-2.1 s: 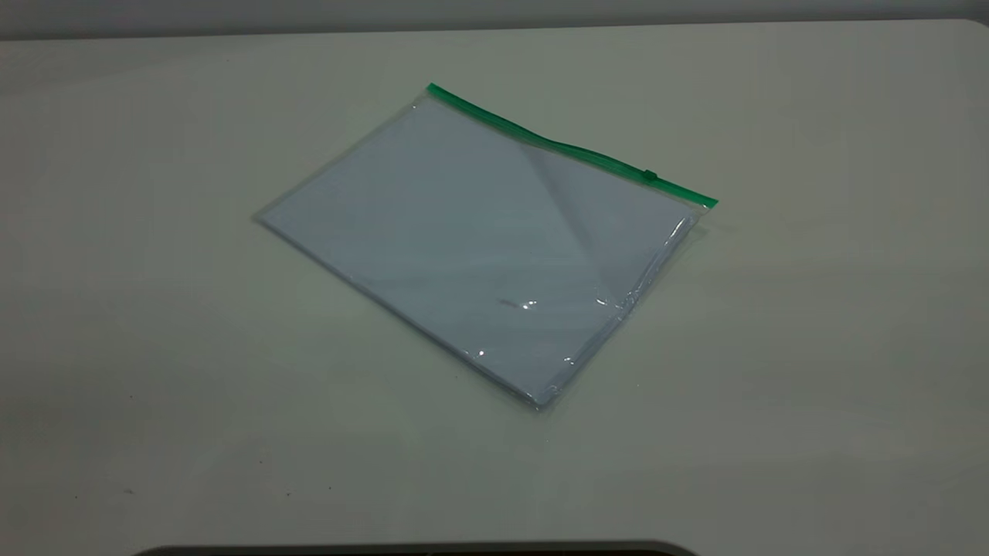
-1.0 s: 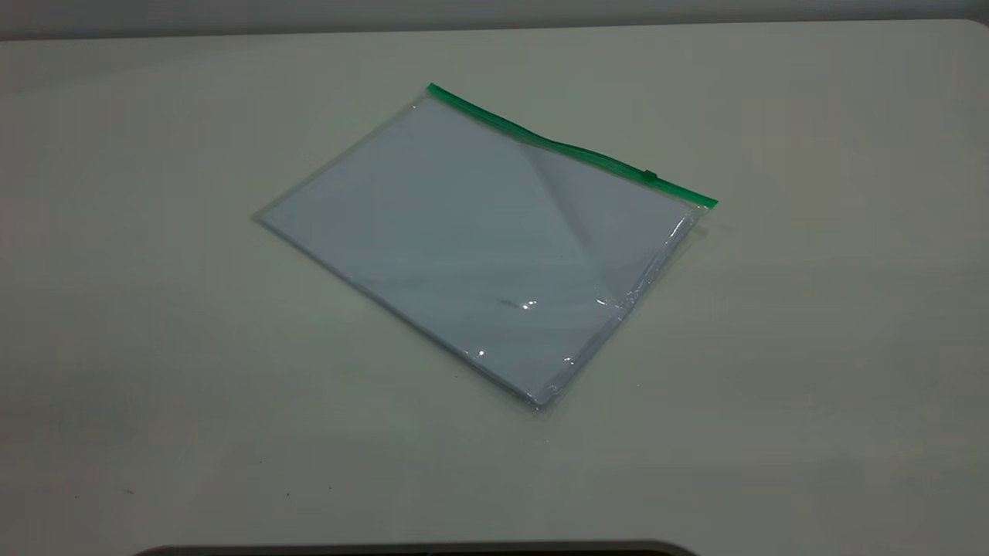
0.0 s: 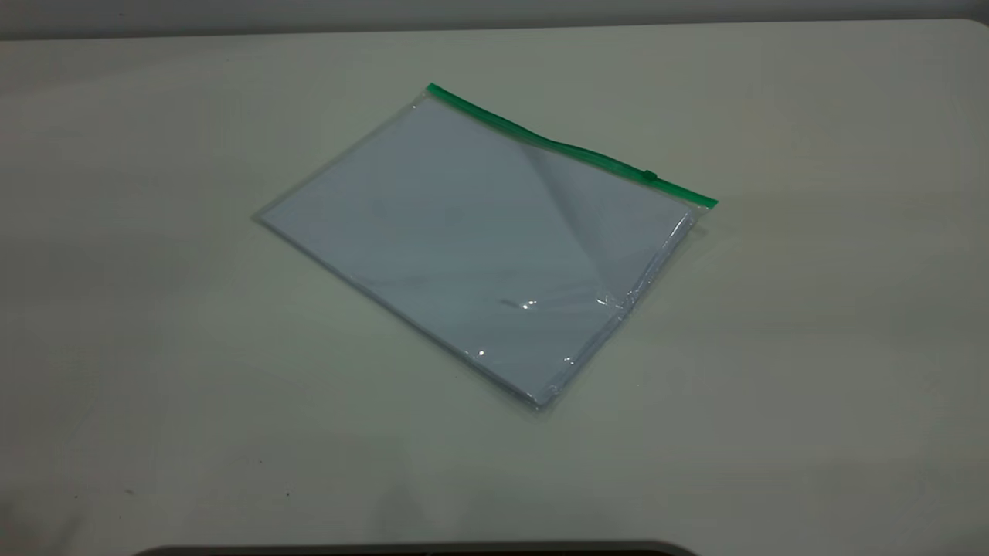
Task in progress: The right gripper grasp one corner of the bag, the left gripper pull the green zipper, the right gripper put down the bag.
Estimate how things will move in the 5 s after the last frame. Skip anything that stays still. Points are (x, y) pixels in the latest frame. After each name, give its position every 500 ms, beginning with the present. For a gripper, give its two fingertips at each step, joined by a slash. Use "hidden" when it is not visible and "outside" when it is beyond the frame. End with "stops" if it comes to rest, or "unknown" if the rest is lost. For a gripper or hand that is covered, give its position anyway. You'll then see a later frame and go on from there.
clear plastic bag with green zip strip: (488, 239) (488, 239) (488, 239) (488, 239) (488, 239) (488, 239) (488, 238) (484, 235) (465, 244) (417, 274) (411, 275)
green zipper slider: (649, 176) (649, 176) (649, 176) (649, 176) (649, 176) (649, 176) (646, 172) (639, 162) (617, 161) (561, 169) (557, 170)
robot's left gripper: outside outside outside outside outside outside outside (364, 28)/(403, 30) (503, 78)/(525, 89) (577, 119)/(597, 136) (568, 134)/(584, 151)
robot's right gripper: outside (908, 110)/(972, 118) (713, 177)/(756, 192) (696, 200)/(729, 215) (682, 206)/(710, 223) (654, 208)/(680, 223) (641, 210)/(660, 219) (637, 214)/(639, 215) (626, 216)/(628, 217) (564, 226)/(565, 226) (565, 228)/(566, 228)

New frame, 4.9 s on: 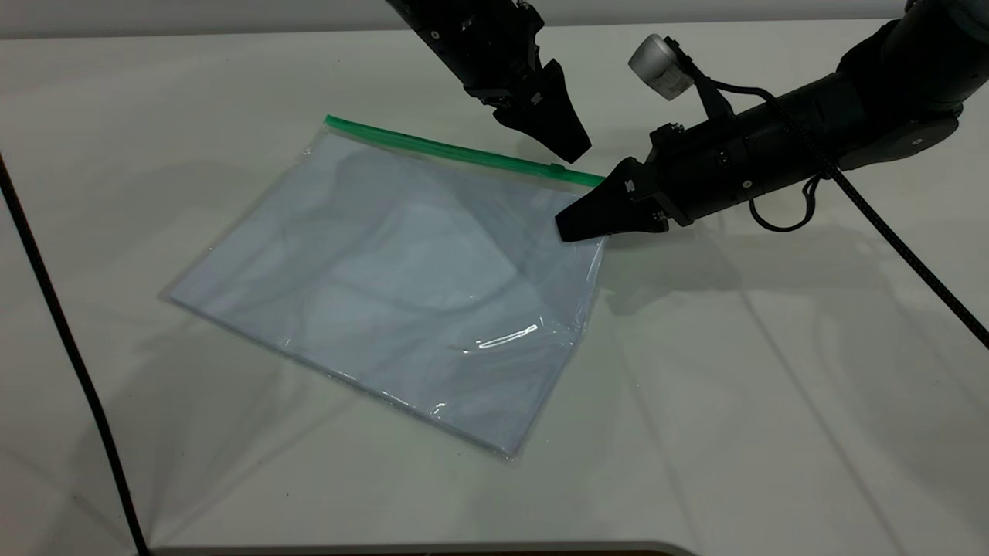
clear plastic bag with green zip strip: (411, 275) (411, 275) (412, 275) (422, 273) (432, 271) (438, 270) (441, 270) (443, 273) (443, 276) (445, 277) (456, 281)
green zipper slider: (556, 170) (558, 170) (557, 170) (551, 167) (545, 164) (517, 159) (450, 148) (385, 138) (344, 140) (327, 135) (346, 139)
robot's left gripper: (568, 132)/(584, 150) (566, 151)/(581, 166) (569, 160)/(577, 169) (568, 166)/(571, 169) (562, 158)/(564, 160) (526, 151)/(528, 153) (453, 136)/(455, 138) (388, 124)/(390, 126) (341, 126)/(343, 129) (326, 116)/(329, 119) (351, 55)/(373, 66)
robot's right gripper: (565, 228)/(566, 228) (565, 229)/(566, 229) (565, 229)/(566, 229) (565, 228)/(567, 228) (582, 216)/(583, 216) (591, 209)/(592, 210) (597, 205)/(598, 205) (601, 203)/(603, 203) (602, 204)/(604, 204) (604, 205)/(605, 205) (617, 211)/(634, 211)

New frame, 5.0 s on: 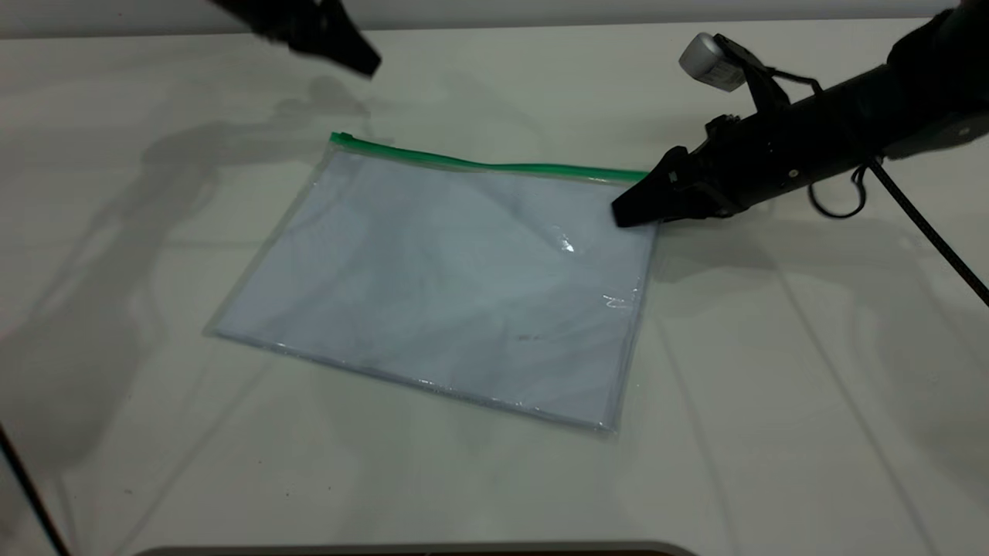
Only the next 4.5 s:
robot's left gripper: (351, 55)/(373, 66) outside outside outside outside outside outside outside outside outside
robot's right gripper: (617, 211)/(634, 211) (683, 104)/(719, 93) outside outside outside outside outside outside outside outside

